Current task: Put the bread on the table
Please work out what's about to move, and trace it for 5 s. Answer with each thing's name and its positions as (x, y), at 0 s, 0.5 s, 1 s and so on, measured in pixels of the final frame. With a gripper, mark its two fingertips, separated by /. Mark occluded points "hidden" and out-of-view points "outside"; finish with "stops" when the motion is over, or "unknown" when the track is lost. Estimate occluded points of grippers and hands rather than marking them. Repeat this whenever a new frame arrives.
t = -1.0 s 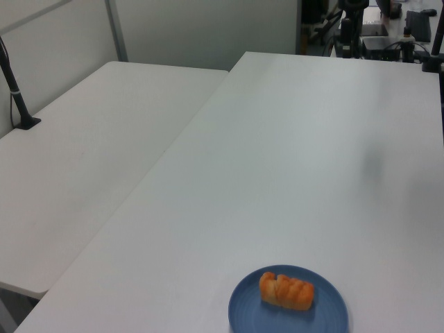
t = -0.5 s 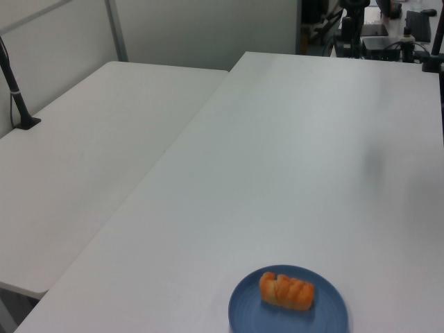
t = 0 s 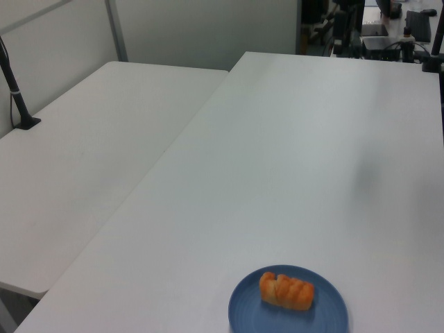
golden bread roll: (287, 291) (287, 291) (287, 291) (286, 293) (285, 296) (281, 294) (283, 249) (305, 153) (327, 75) (342, 66) (342, 88)
gripper: (343, 48)/(336, 55) (323, 68)/(316, 77) (297, 143)/(289, 160) (287, 245)/(279, 274) (291, 281)/(284, 311) (285, 294)/(284, 299) (284, 252)/(283, 255) (309, 156)/(308, 159) (329, 69)/(329, 70) (344, 66)/(344, 67) (343, 93)/(342, 95)

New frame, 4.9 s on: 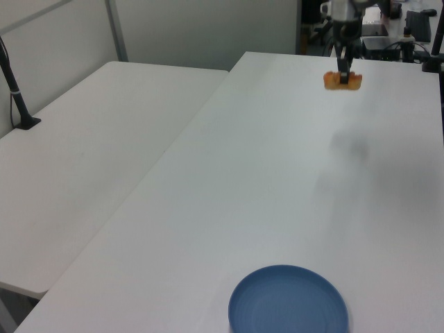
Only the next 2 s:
golden bread roll: (343, 81) (339, 114) (339, 127) (342, 134) (342, 134)
gripper: (344, 85)/(344, 86) (342, 115)/(340, 119) (343, 124)/(341, 130) (344, 128)/(342, 136) (339, 110)/(335, 124)

